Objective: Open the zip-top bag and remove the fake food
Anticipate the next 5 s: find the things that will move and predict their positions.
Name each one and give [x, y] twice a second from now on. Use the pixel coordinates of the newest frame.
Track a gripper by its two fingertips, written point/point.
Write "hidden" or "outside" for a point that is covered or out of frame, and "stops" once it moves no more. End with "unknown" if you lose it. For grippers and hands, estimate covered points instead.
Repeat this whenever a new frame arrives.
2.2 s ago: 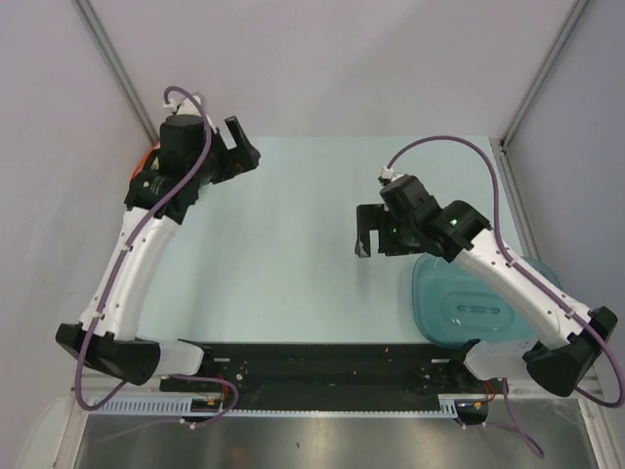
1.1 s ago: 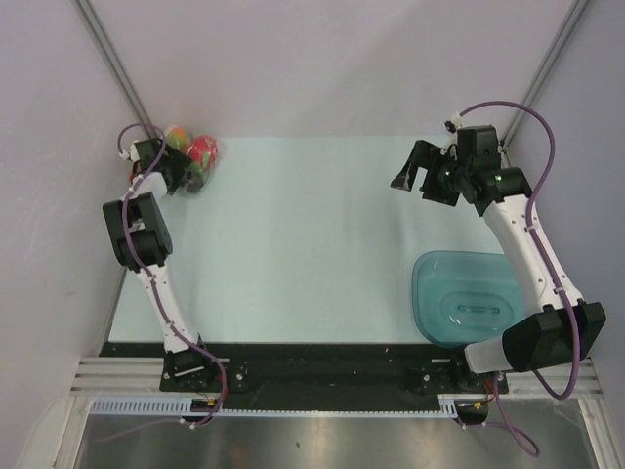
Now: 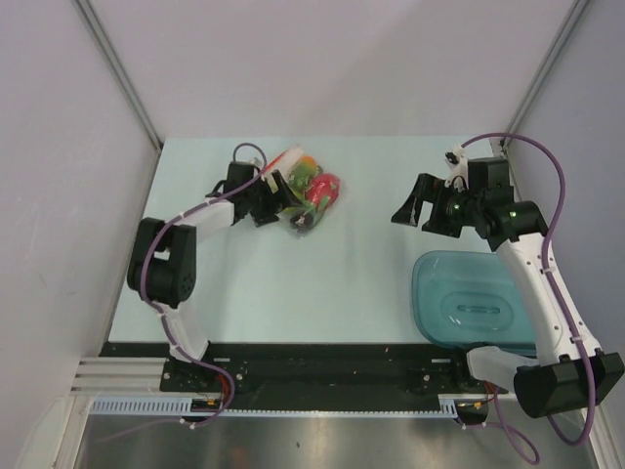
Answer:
clear zip-top bag with orange zipper: [299, 189] [297, 189] [297, 189] [310, 195] [304, 203] [297, 221] [298, 244] [296, 253] [299, 265] stops
white toy radish with green leaves: [276, 179] [276, 179] [276, 179] [294, 189] hidden hidden [295, 234] [295, 242] [297, 254] stops
orange and green toy mango: [303, 171] [303, 171] [303, 171] [317, 181] [314, 205] [311, 233] [312, 254] [310, 266] [311, 278] stops
light green toy pear: [287, 198] [287, 198] [287, 198] [299, 211] [283, 219] [269, 235] [271, 255] [269, 262] [270, 274] stops
red toy dragon fruit: [322, 191] [322, 191] [322, 191] [336, 198] hidden hidden [317, 265] hidden hidden hidden hidden
dark purple toy fruit: [301, 218] [301, 218] [301, 218] [317, 228] hidden hidden hidden hidden hidden hidden hidden
robot's left gripper: [278, 218]/[300, 204] [246, 141]/[264, 133] [270, 168]/[277, 153] [298, 178]/[299, 175] [304, 178]/[304, 178] [311, 202]/[311, 202] [315, 225]/[315, 225] [323, 229]/[331, 228] [327, 229]/[334, 232] [329, 236]/[329, 236] [322, 209]/[340, 220]
robot's right gripper: [394, 218]/[422, 226] [392, 215]/[420, 222] [387, 196]/[414, 207] [373, 204]/[400, 213] [373, 224]/[399, 231] [356, 205]/[376, 208] [339, 221]/[354, 215] [336, 221]/[346, 219] [363, 205]/[379, 209] [360, 250]/[377, 259] [373, 249]/[392, 258]

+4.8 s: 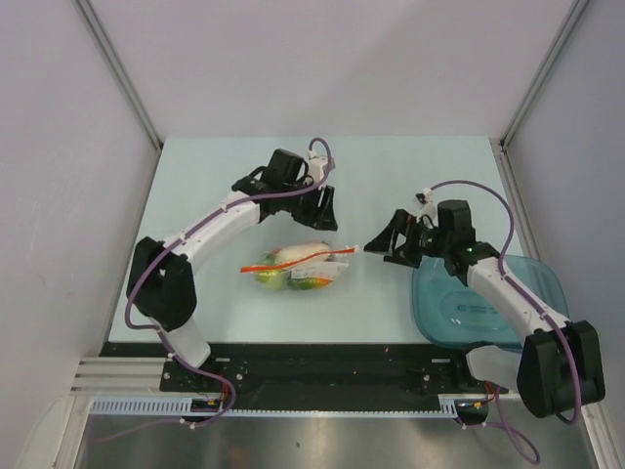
clear zip-top bag with orange zipper: [299, 267] [299, 267] [305, 268] [311, 269] [317, 267] [312, 267] [310, 268] [309, 268] [309, 268] [309, 268] [316, 268]
white toy radish with green leaves: [298, 255] [298, 255] [301, 257] [305, 260] [310, 258] stops
orange and green toy mango: [311, 279] [311, 279] [317, 280] [323, 281] [333, 280] [330, 281] [328, 282] [327, 282] [327, 282] [327, 282] [333, 282]
light green toy pear: [270, 276] [270, 276] [278, 280] [285, 285] [297, 284] [295, 285] [293, 285] [292, 284] [292, 284] [292, 284] [297, 287]
robot's left gripper: [324, 223]/[336, 228] [331, 225]/[346, 244] [340, 249]/[345, 256] [353, 247]/[353, 247] [359, 242]/[359, 242] [354, 243]/[354, 243] [350, 245]/[350, 245] [347, 235]/[352, 240] [354, 228]/[360, 234] [358, 233]/[359, 235] [352, 237]/[352, 237]
robot's right gripper: [366, 247]/[384, 257] [376, 253]/[395, 261] [374, 255]/[390, 259] [366, 250]/[377, 251] [365, 250]/[373, 248] [362, 250]/[367, 246] [354, 247]/[356, 245] [351, 247]/[351, 247] [349, 247]/[349, 247] [349, 247]/[349, 247] [354, 246]/[354, 246]

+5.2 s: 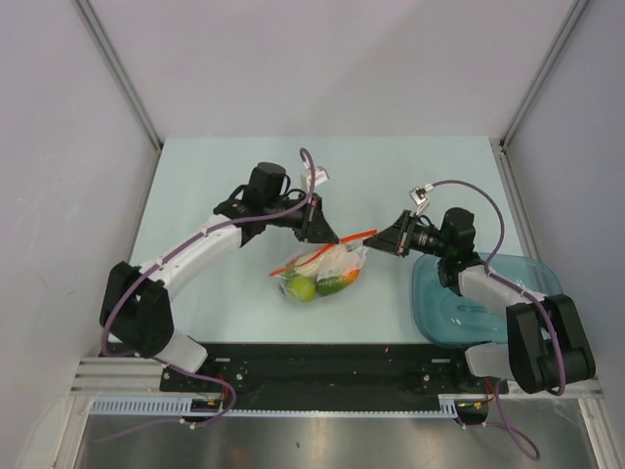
clear zip-top bag with orange zipper: [321, 268] [330, 260] [336, 249] [341, 249] stops
white toy radish with green leaves: [313, 263] [323, 262] [326, 253] [331, 245] [333, 243] [333, 242] [333, 242] [332, 250] stops
orange and green toy mango: [337, 281] [350, 267] [354, 249] stops
light green toy pear: [301, 288] [321, 287] [333, 280] [339, 278] [340, 278] [340, 278] [340, 278] [342, 281] stops
dark purple toy fruit: hidden [305, 293] [318, 290] [324, 290] stops
robot's left gripper: [338, 240]/[338, 240] [307, 256]/[307, 256] [307, 269]/[307, 269] [316, 270]/[316, 270] [319, 268]/[319, 268] [319, 268]/[319, 268] [318, 268]/[318, 268] [313, 259]/[325, 267] [321, 227]/[338, 230] [325, 226]/[346, 229] [332, 221]/[352, 225]
robot's right gripper: [364, 240]/[364, 240] [363, 216]/[363, 216] [350, 199]/[350, 199] [358, 191]/[374, 200] [359, 205]/[366, 208] [352, 209]/[360, 213] [352, 211]/[357, 214] [349, 222]/[349, 222] [348, 223]/[348, 223] [352, 224]/[352, 224] [356, 222]/[356, 222]

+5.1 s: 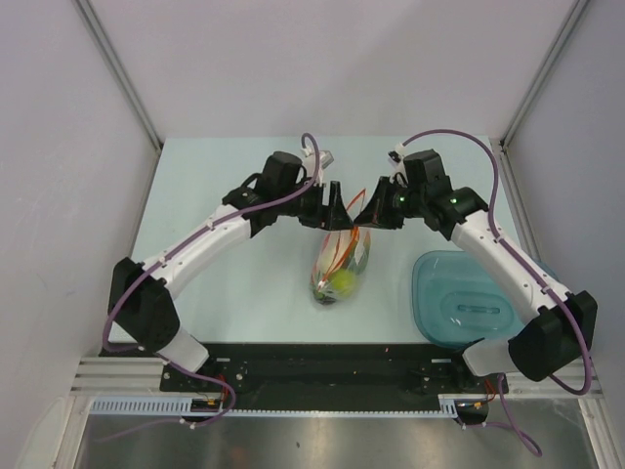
white toy radish with green leaves: [333, 251] [329, 245] [324, 247] [326, 251] [325, 251] [324, 253] [325, 255] [332, 248] [355, 222] [416, 253] [433, 289]
orange and green toy mango: [358, 250] [348, 243] [344, 241] [348, 242] [347, 243] [347, 243] [348, 244] [348, 243] [344, 240] stops
robot's left gripper: [333, 221]/[352, 225] [324, 215]/[324, 215] [315, 218]/[315, 218] [330, 216]/[330, 216] [328, 215]/[328, 215] [327, 214]/[327, 214] [319, 217]/[319, 217] stops
robot's right gripper: [356, 222]/[356, 222] [350, 227]/[350, 227] [356, 237]/[356, 237] [364, 229]/[374, 230] [342, 229]/[345, 230] [319, 238]/[337, 240] [315, 246]/[334, 248] [323, 241]/[338, 241] [337, 215]/[353, 214] [433, 223]/[449, 231] [440, 284]/[456, 292]

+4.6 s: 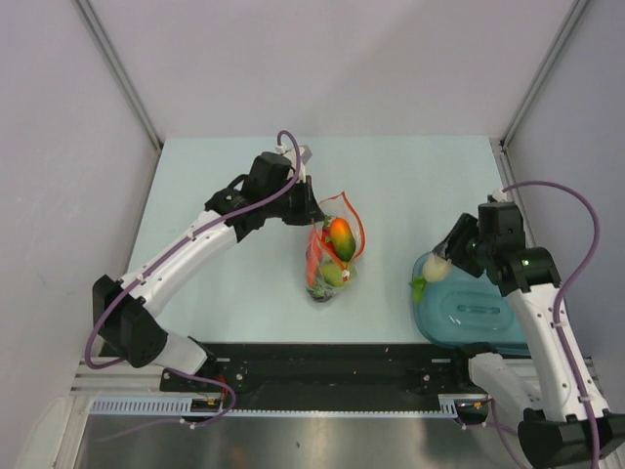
white toy radish with green leaves: [435, 269] [433, 295] [434, 312] [436, 309] [437, 307] stops
orange and green toy mango: [342, 239] [341, 240] [341, 240] [342, 241] [343, 242] [345, 243] [345, 240] [346, 236] [349, 231] [378, 225] [454, 269]
robot's left gripper: [324, 217]/[324, 217] [321, 221]/[321, 221] [319, 221]/[319, 221] [321, 222]/[321, 222] [323, 222]/[323, 222] [323, 222]/[323, 222] [322, 226]/[322, 226] [327, 229]/[327, 229] [329, 227]/[329, 227] stops
robot's right gripper: [437, 251]/[453, 260] [436, 286]/[453, 293] [420, 294]/[451, 300] [388, 240]/[416, 243] [332, 232]/[337, 231] [331, 234]/[346, 230] [330, 235]/[356, 228] [338, 240]/[353, 235] [343, 233]/[355, 229] [375, 211]/[391, 210] [462, 247]/[479, 254]

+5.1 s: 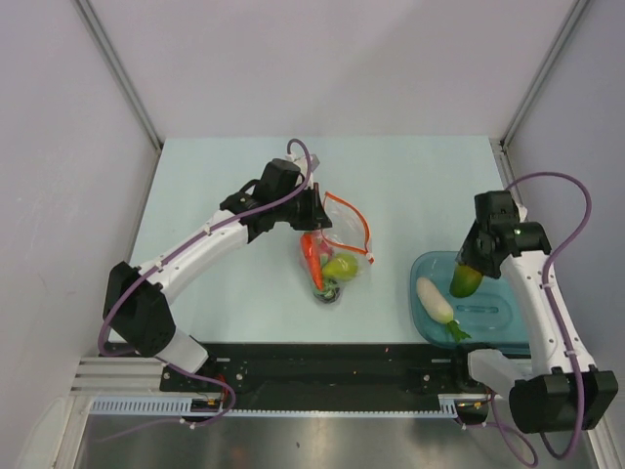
clear zip-top bag with orange zipper: [334, 247] [334, 248] [334, 248] [333, 248] [333, 249] [335, 256] [332, 259] [326, 259] stops
orange and green toy mango: [467, 277] [463, 288] [467, 290] stops
dark purple toy fruit: [327, 291] [327, 291] [327, 291] [327, 291] [327, 291] [325, 292] [320, 291] [313, 290] stops
robot's left gripper: [331, 224]/[331, 224] [331, 225]/[331, 225] [329, 228]/[329, 228] [328, 227]/[328, 227] [327, 228]/[327, 228] [326, 233]/[326, 233] [321, 239]/[321, 239] stops
robot's right gripper: [466, 263]/[482, 271] [453, 278]/[477, 290] [427, 243]/[458, 252] [348, 222]/[358, 222] [328, 243]/[338, 242] [330, 265]/[356, 262] [327, 270]/[355, 265] [328, 269]/[348, 264] [339, 266]/[344, 265] [339, 260]/[348, 257] [325, 276]/[347, 270]

